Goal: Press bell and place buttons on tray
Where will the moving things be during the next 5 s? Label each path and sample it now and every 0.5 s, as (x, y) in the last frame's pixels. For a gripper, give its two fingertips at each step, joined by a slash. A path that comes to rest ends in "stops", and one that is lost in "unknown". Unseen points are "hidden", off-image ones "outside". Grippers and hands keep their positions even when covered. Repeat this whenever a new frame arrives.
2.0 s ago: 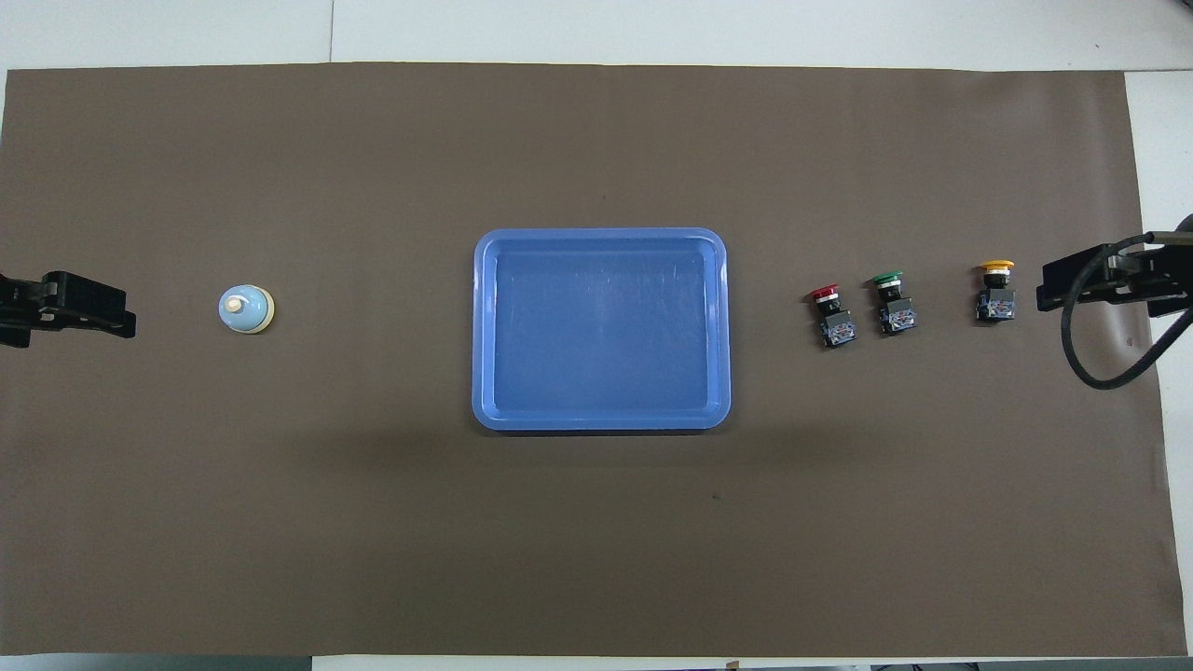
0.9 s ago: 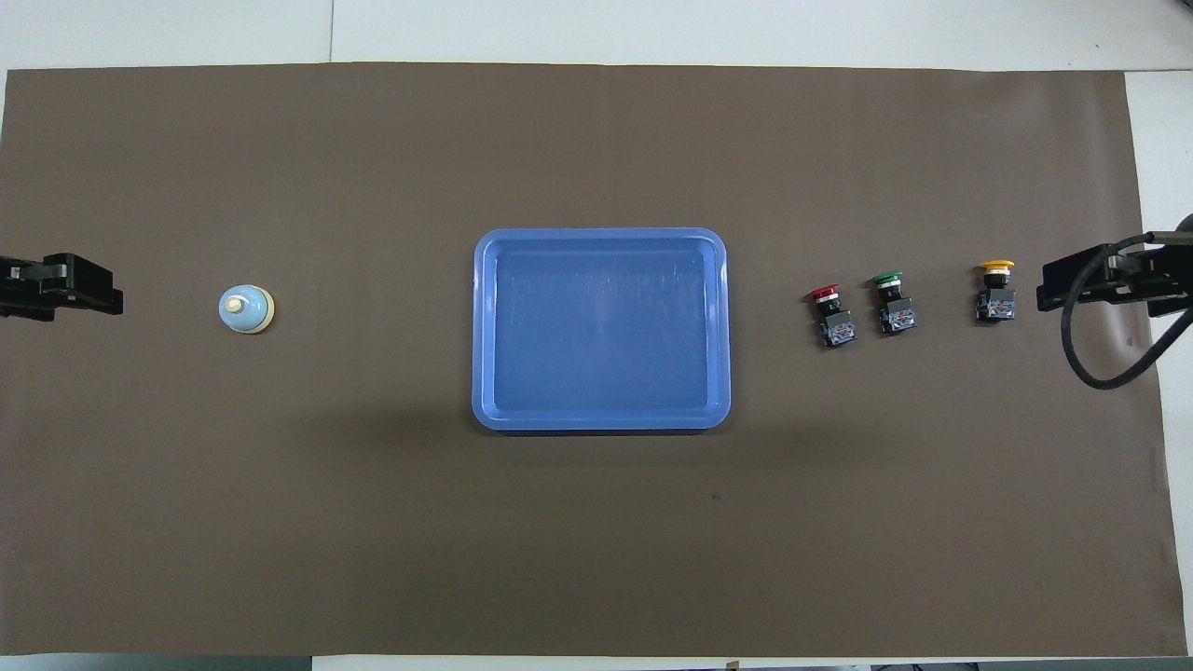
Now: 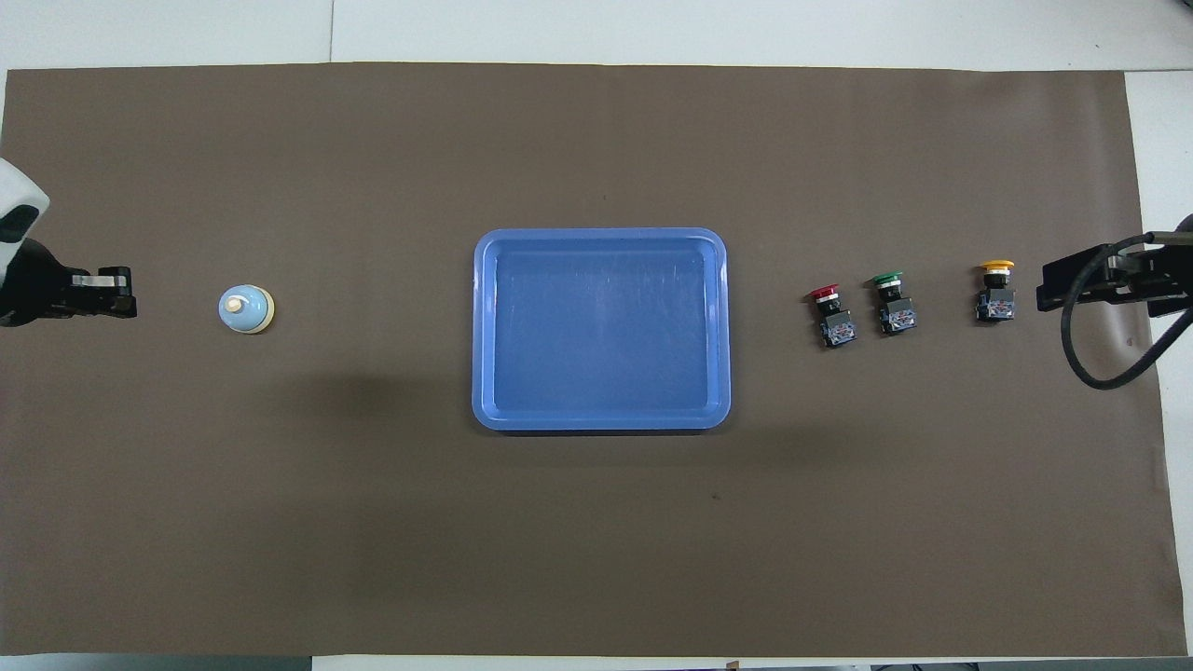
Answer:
left gripper: (134, 300)/(134, 313) (205, 287)/(205, 300) (225, 293)/(225, 304) (235, 298)/(235, 310) (236, 299)/(236, 311) (214, 294)/(214, 307) (194, 317)/(193, 333) (185, 339)/(183, 355) (185, 339)/(183, 356) (181, 333)/(179, 350) (175, 330)/(174, 347)
right gripper: (1038, 289)/(1038, 308) (1038, 289)/(1038, 308) (1038, 289)/(1038, 308) (1038, 289)/(1038, 308) (1038, 289)/(1038, 308) (1038, 289)/(1038, 308) (1040, 289)/(1041, 308) (1073, 275)/(1075, 294) (1051, 243)/(1053, 259) (1003, 272)/(1022, 277) (979, 300)/(1015, 300)

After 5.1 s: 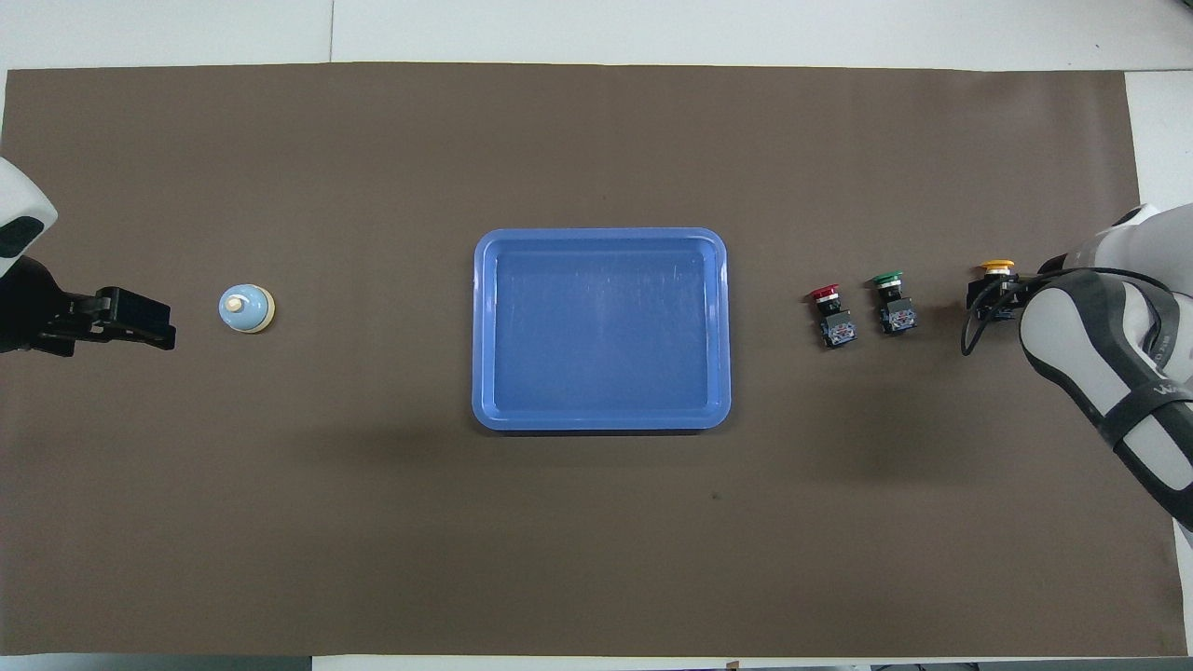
yellow-capped push button: (997, 293) (994, 290) (965, 275) (858, 255) hidden hidden (658, 330) stops
right gripper: (975, 304)/(1014, 304) (980, 301)/(1008, 301) (952, 286)/(980, 286) (824, 271)/(854, 272) (730, 306)/(760, 308) (642, 338)/(672, 341) (656, 308)/(697, 313) (837, 278)/(876, 275) (892, 296)/(928, 287) (887, 311)/(924, 302) (879, 315)/(917, 306)

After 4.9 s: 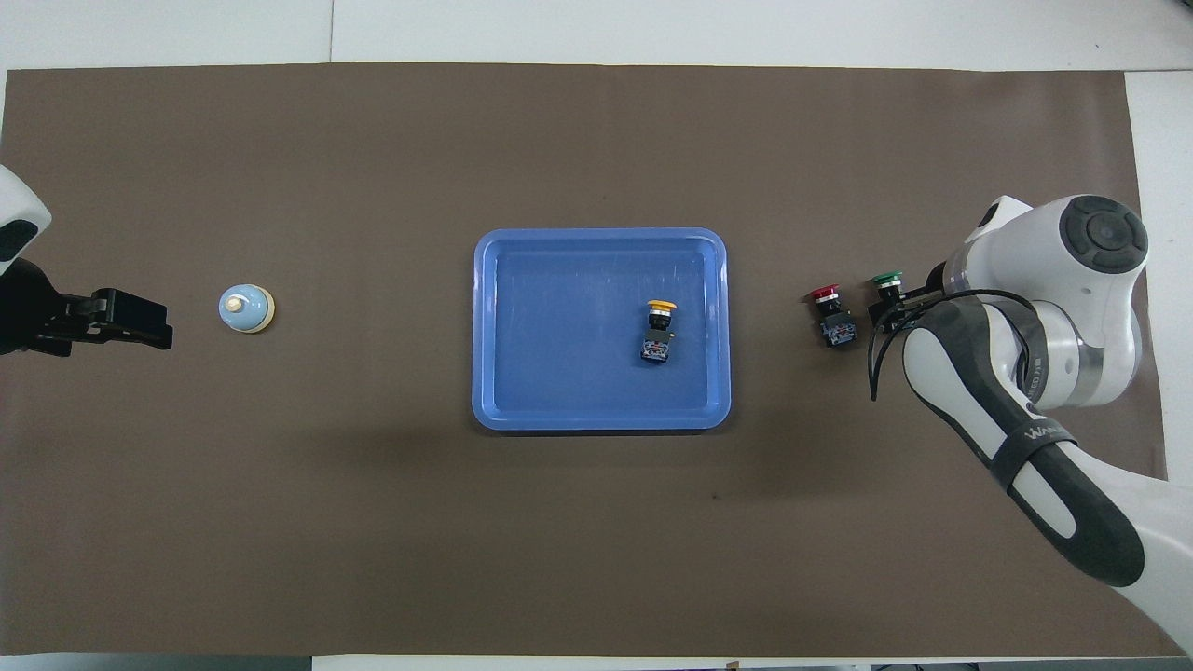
green-capped push button: (895, 304) (895, 304) (896, 300) (878, 285) (777, 274) hidden hidden (593, 321) stops
right gripper: (880, 315)/(917, 306) (878, 317)/(916, 307) (883, 313)/(913, 305) (865, 298)/(894, 291) (742, 289)/(772, 286) (588, 304)/(618, 305) (577, 327)/(608, 330) (571, 314)/(609, 318) (659, 286)/(699, 286) (784, 297)/(823, 288) (808, 324)/(846, 311)

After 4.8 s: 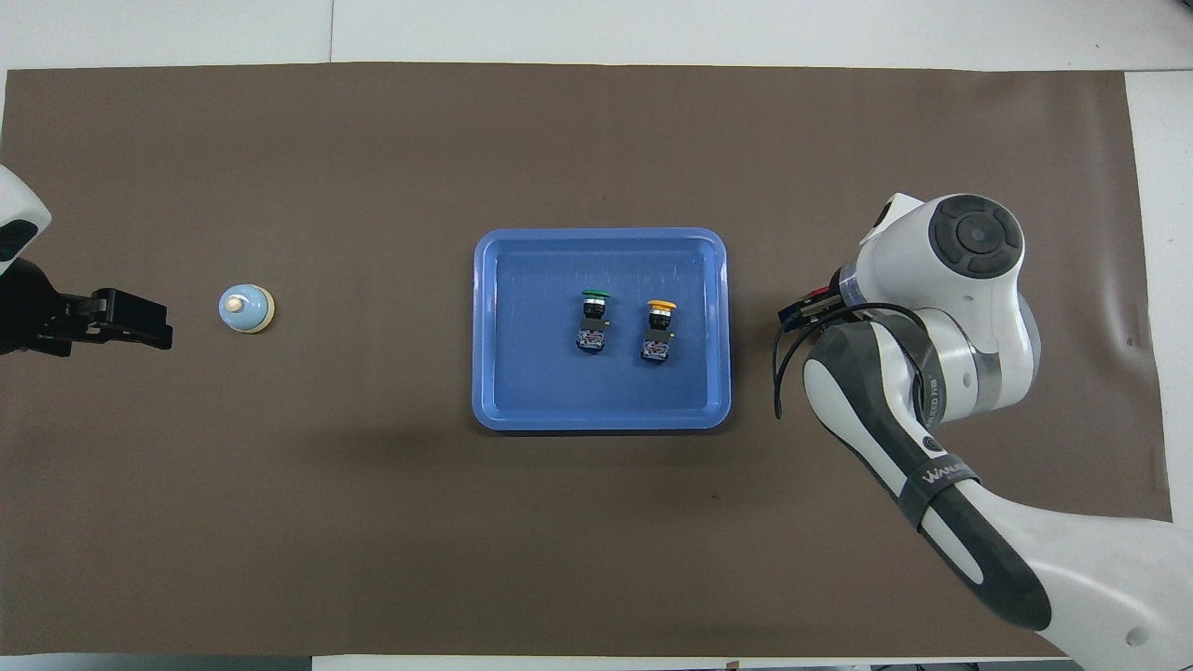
red-capped push button: (833, 317) (833, 317) (833, 317) (830, 317) (820, 297) (711, 286) hidden hidden (533, 324) stops
right gripper: (805, 321)/(843, 308) (813, 330)/(852, 317) (818, 332)/(854, 321) (818, 330)/(848, 321) (807, 310)/(836, 303) (696, 297)/(726, 296) (560, 321)/(590, 322) (517, 334)/(550, 336) (513, 320)/(551, 323) (604, 265)/(638, 269) (908, 276)/(917, 292)

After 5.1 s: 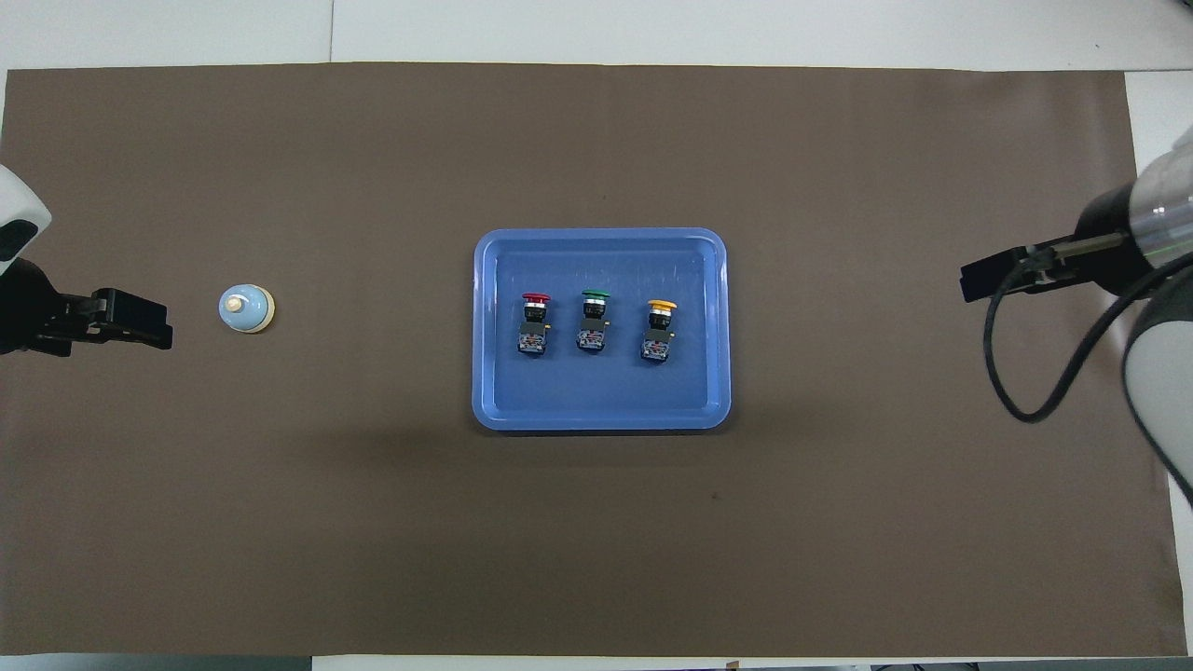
left gripper: (171, 330)/(171, 347) (171, 330)/(171, 347) (171, 330)/(171, 347) (171, 327)/(171, 344) (171, 322)/(171, 338) (161, 316)/(161, 332) (139, 314)/(139, 329) (186, 296)/(186, 310) (222, 295)/(222, 308) (238, 300)/(238, 311) (230, 293)/(230, 306)
right gripper: (962, 281)/(966, 300) (1009, 273)/(1013, 291) (1023, 267)/(1027, 286) (1012, 278)/(1016, 297) (1002, 297)/(1006, 316) (1005, 309)/(1007, 328) (1016, 313)/(1018, 333) stops

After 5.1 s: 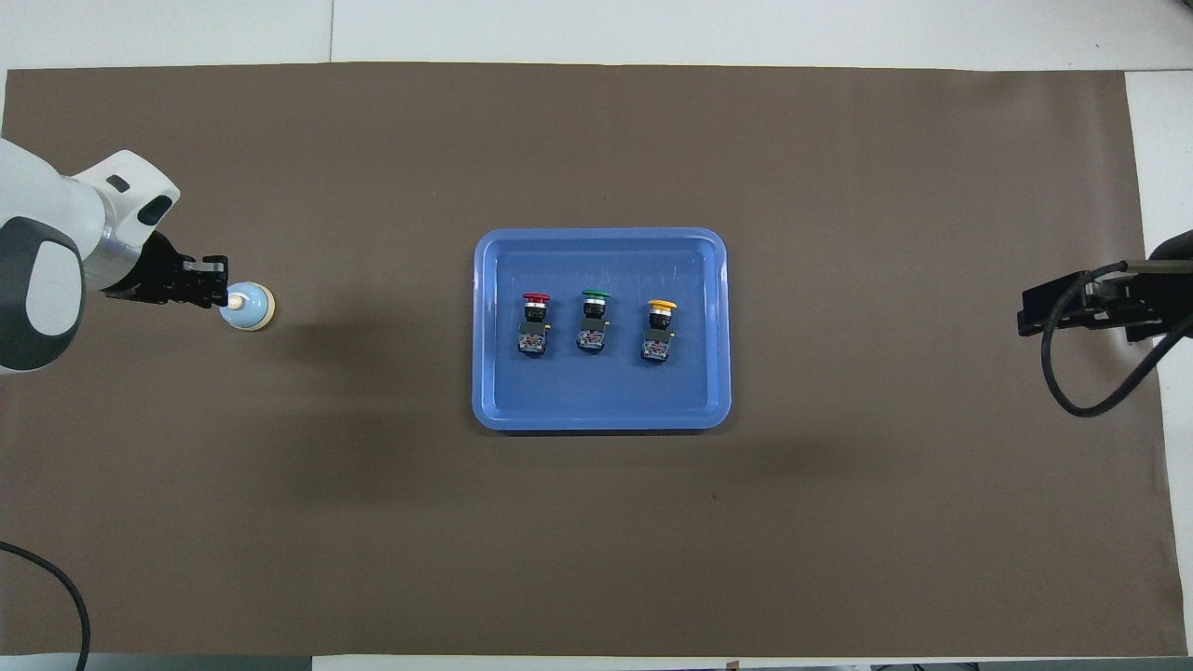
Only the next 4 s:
left gripper: (226, 291)/(226, 304) (229, 317)/(227, 332) (220, 343)/(220, 360) (217, 354)/(216, 370) (216, 352)/(214, 369) (219, 351)/(218, 368) (218, 346)/(218, 363) (217, 344)/(217, 361) (199, 332)/(198, 349)

